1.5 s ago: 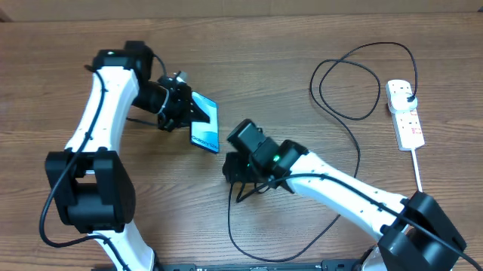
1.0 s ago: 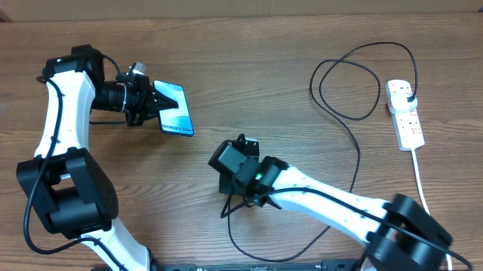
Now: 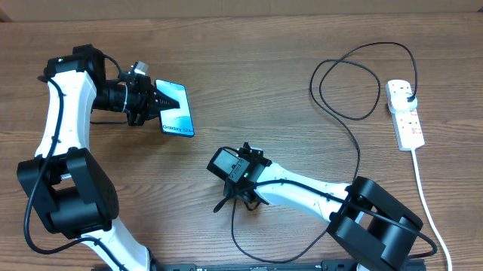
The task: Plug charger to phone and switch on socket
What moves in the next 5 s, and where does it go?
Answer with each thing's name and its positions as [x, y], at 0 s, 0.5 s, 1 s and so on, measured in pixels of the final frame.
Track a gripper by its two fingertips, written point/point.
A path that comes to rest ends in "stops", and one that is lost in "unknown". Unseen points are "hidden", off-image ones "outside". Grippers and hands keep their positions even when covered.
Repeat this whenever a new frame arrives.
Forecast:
Galaxy smartphone: [175, 108] [177, 102] [180, 96] [180, 89] [180, 89] [180, 91] [184, 90] [200, 92] stops
robot's left gripper: [178, 106]/[178, 105] [178, 106]/[178, 106] [184, 91]/[184, 91] [184, 84]/[184, 84] [184, 84]/[184, 84] [185, 88]/[185, 88] [187, 85]/[187, 85] [204, 88]/[204, 88] [204, 94]/[204, 94] [204, 94]/[204, 94] [204, 87]/[204, 87]
robot's right gripper: [239, 188]/[244, 189] [242, 189]/[242, 189] [234, 171]/[234, 171] [224, 178]/[224, 178] [219, 186]/[219, 186] [221, 192]/[221, 192] [219, 190]/[219, 190] [217, 194]/[217, 194] [209, 210]/[209, 210] [204, 203]/[204, 203] [202, 165]/[202, 165]

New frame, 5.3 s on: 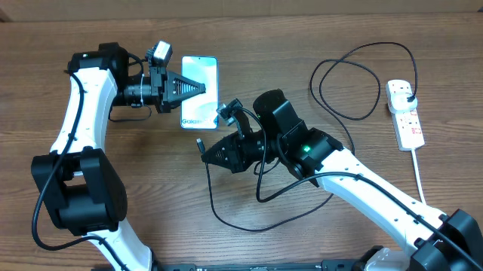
Galaxy smartphone: [200, 93] [198, 93] [198, 95] [198, 93] [205, 92] [205, 86] [203, 84] [203, 82] [203, 81] [200, 81] [199, 80]
robot's left gripper: [204, 88]/[204, 88] [203, 90]/[203, 89] [203, 91]/[203, 91] [203, 90]/[204, 90] [209, 89]/[209, 89] [209, 82]/[209, 82] [208, 81]/[208, 81] [208, 79]/[208, 79] [208, 78]/[208, 78] [204, 77]/[204, 77] [203, 76]/[203, 76]
robot's right gripper: [205, 157]/[205, 157] [208, 155]/[208, 155] [212, 154]/[212, 154] [200, 152]/[200, 152] [201, 145]/[201, 145] [202, 141]/[202, 141] [204, 138]/[204, 138] [205, 136]/[205, 136] [205, 135]/[205, 135] stops

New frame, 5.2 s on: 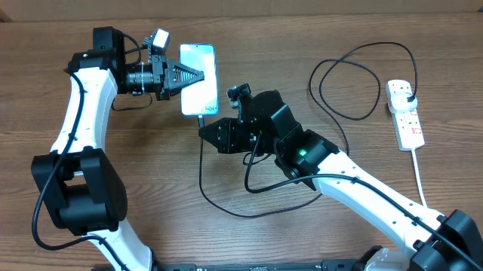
Galaxy smartphone: [199, 80] [199, 83] [198, 88] [201, 91] [209, 94] [216, 95] [215, 94] [214, 92] [214, 95] [218, 97] [231, 100]
robot's left gripper: [203, 76]/[203, 76] [204, 80]/[204, 80] [204, 86]/[204, 86] [206, 88]/[206, 88] [210, 90]/[210, 89] [220, 91]/[220, 91] [219, 90]/[219, 90] [220, 91]/[220, 91] [220, 94]/[220, 94] [223, 91]/[223, 91] [236, 96]/[236, 96]
robot's right gripper: [203, 130]/[203, 130] [202, 132]/[202, 132] [200, 138]/[203, 138] [211, 147]/[228, 145] [219, 162]/[239, 160] [210, 154]/[222, 154] [206, 151]/[206, 151] [208, 148]/[208, 148] [206, 143]/[216, 144] [233, 114]/[243, 116] [232, 122]/[236, 123]

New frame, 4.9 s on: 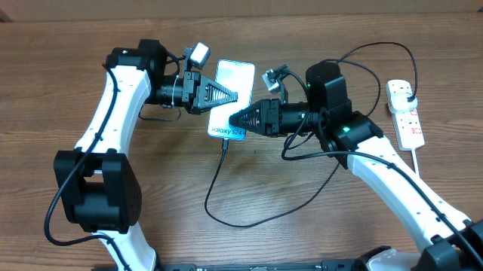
Galaxy smartphone: [231, 100] [230, 99] [245, 116] [254, 130] [247, 141] [238, 150] stops
black charger cable: [339, 132] [339, 132] [344, 133] [348, 134] [351, 134] stops
robot's left gripper: [236, 96]/[236, 96] [237, 94]/[236, 89] [192, 94]/[207, 87] [170, 104]/[194, 99] stops
robot's right gripper: [232, 121]/[237, 122] [232, 124]/[232, 124] [247, 137]/[247, 137] [254, 151]/[254, 151] [248, 161]/[248, 161] [240, 168]/[241, 168] [241, 167]/[243, 167] [245, 166]/[246, 167] stops

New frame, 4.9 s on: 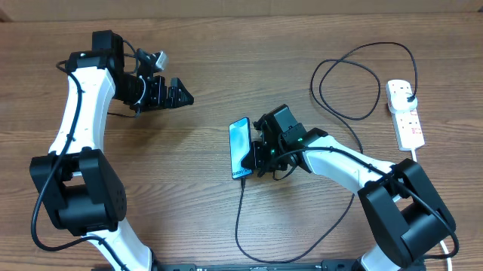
robot's right gripper: [246, 164]/[247, 164] [248, 163]/[252, 164] [248, 162]/[254, 163] [248, 162]/[255, 163] [236, 160]/[264, 162] [246, 161]/[276, 167] [269, 150]/[301, 159] stops

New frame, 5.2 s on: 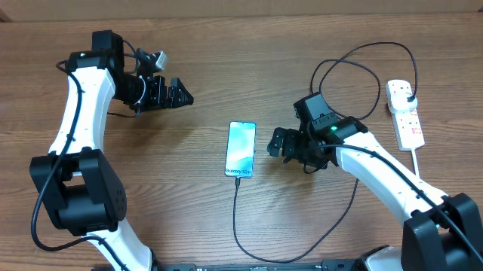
robot's right gripper: [270, 148]/[303, 157] [270, 148]/[303, 157] [270, 147]/[302, 156] [270, 147]/[302, 156] [270, 147]/[302, 156] [270, 148]/[303, 157] [270, 141]/[305, 149] [328, 91]/[366, 108] [378, 101]/[410, 129] [375, 105]/[405, 132] [375, 105]/[406, 132]

